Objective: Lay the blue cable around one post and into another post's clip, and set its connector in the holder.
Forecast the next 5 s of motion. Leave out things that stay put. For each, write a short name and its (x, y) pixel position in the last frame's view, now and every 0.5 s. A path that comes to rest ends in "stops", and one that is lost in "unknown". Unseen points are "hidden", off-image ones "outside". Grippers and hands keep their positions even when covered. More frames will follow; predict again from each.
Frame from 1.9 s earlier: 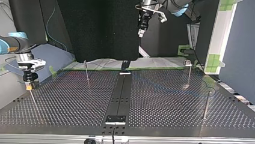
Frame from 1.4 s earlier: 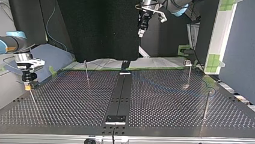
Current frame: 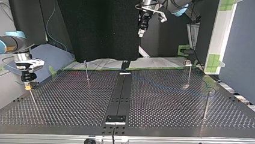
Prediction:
robot's right gripper: (31, 86) (32, 83) (34, 81) (32, 83) (31, 83) (32, 84) stops

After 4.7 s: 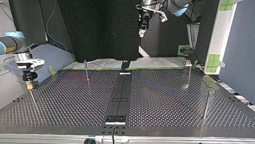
robot's right gripper: (33, 85) (33, 85) (33, 85) (32, 86) (33, 86) (33, 86) (33, 86) (33, 85) (30, 85) (25, 83) (23, 77)

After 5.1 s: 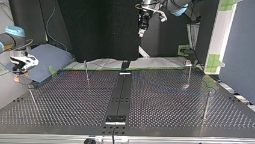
robot's left gripper: (141, 35) (140, 35) (140, 37) (139, 46) (142, 46) (143, 46) (145, 46) (147, 46) (152, 45) stops
robot's right gripper: (21, 77) (18, 76) (35, 69) (52, 69) (64, 65) (76, 62) (91, 59) (104, 52) (105, 49) (102, 50) (112, 47)

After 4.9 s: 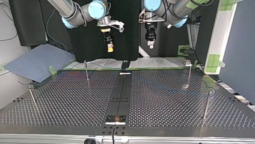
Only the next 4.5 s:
robot's left gripper: (150, 46) (154, 45) stops

